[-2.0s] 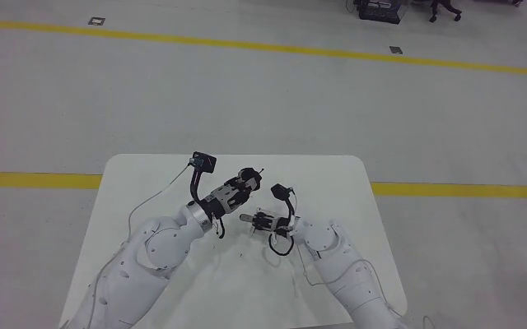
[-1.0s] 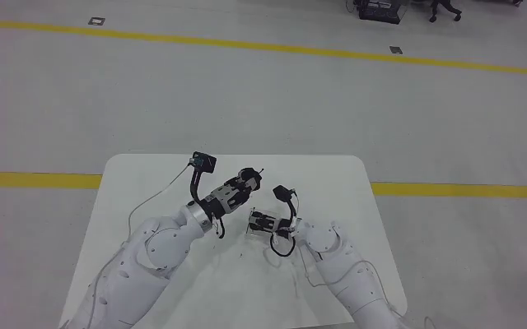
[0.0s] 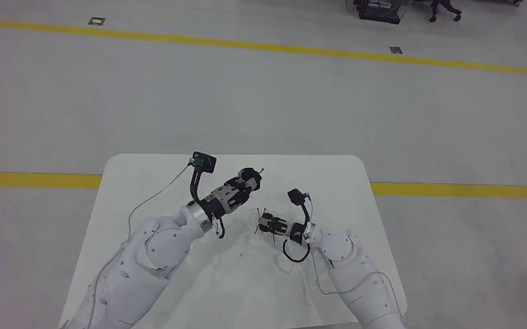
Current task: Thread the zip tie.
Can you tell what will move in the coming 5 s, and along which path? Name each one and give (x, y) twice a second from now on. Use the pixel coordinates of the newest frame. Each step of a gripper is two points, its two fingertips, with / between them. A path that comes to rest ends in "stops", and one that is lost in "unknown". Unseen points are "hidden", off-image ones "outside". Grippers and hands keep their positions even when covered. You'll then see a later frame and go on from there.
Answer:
black zip tie: (259, 221) (260, 221) (261, 221) (271, 213) (287, 202) (299, 195) (309, 190) (307, 188) (302, 190) (295, 191) (291, 192)
black zip tie: (252, 181) (252, 181) (252, 181) (252, 181) (252, 183) (250, 188) (250, 194) (253, 200) (255, 204) stops
left gripper: (255, 174)/(257, 178) (255, 174)/(257, 178) (255, 174)/(257, 178) (255, 174)/(257, 178) (255, 177)/(257, 180) (255, 182)/(256, 186) (255, 188)/(257, 191) (260, 194)/(261, 198) (262, 199)/(263, 202) stops
right gripper: (259, 220)/(260, 222) (260, 219)/(262, 221) (262, 218)/(264, 221) (275, 210)/(276, 212) (293, 199)/(293, 201) (306, 192)/(307, 195) (316, 186)/(317, 189) (315, 184)/(316, 186) (310, 185)/(311, 188) (303, 187)/(303, 189) (298, 188)/(299, 190)

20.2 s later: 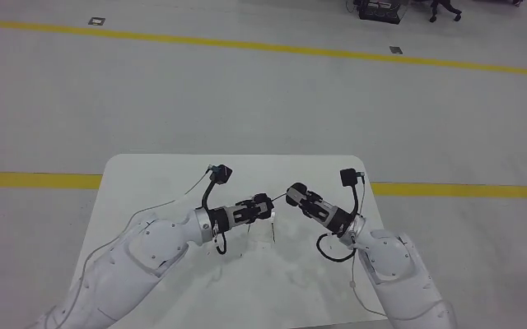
black zip tie: (281, 196) (281, 196) (281, 195) (281, 194) (280, 184) (278, 170) (277, 157) (273, 154) stops
black zip tie: (261, 204) (261, 204) (261, 203) (261, 202) (260, 195) (258, 187) (257, 178) stops
left gripper: (269, 200)/(270, 203) (269, 200)/(270, 203) (269, 198)/(270, 202) (269, 198)/(270, 201) (267, 191)/(268, 194) (265, 183)/(266, 185) (262, 174)/(263, 177) stops
right gripper: (287, 192)/(288, 194) (287, 192)/(288, 194) (287, 191)/(288, 193) (285, 193)/(295, 189) (285, 194)/(302, 183) (284, 195)/(309, 177) (284, 196)/(315, 171) (276, 201)/(313, 165) (274, 199)/(311, 159) (269, 193)/(300, 158) (268, 181)/(284, 161)

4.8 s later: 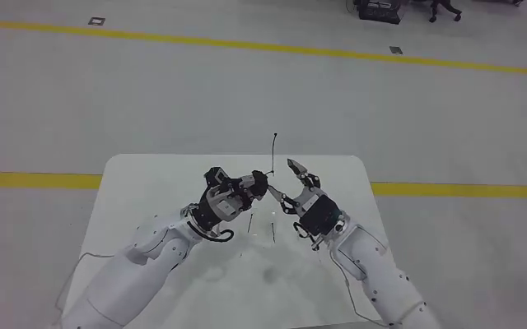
black zip tie: (273, 153) (273, 151) (270, 151) (266, 152) (269, 154) (272, 157) (273, 162) (271, 167) (269, 172) stops
black zip tie: (258, 178) (258, 176) (258, 175) (258, 175) (257, 174) (256, 172) (256, 170) (256, 168) (255, 165) stops
left gripper: (263, 174)/(264, 176) (263, 172)/(264, 174) (263, 171)/(264, 174) (263, 171)/(264, 174) (262, 170)/(263, 173) (261, 169)/(263, 171) (260, 167)/(262, 169) (260, 165)/(262, 167) (260, 161)/(261, 164) stops
right gripper: (268, 185)/(287, 159) (268, 176)/(279, 164) (271, 171)/(273, 168) (272, 169)/(273, 169) (272, 173)/(274, 172) (272, 176)/(274, 176) (271, 180)/(273, 179) (270, 184)/(272, 184) (269, 189)/(271, 188) (269, 192)/(271, 191) (268, 194)/(273, 188)

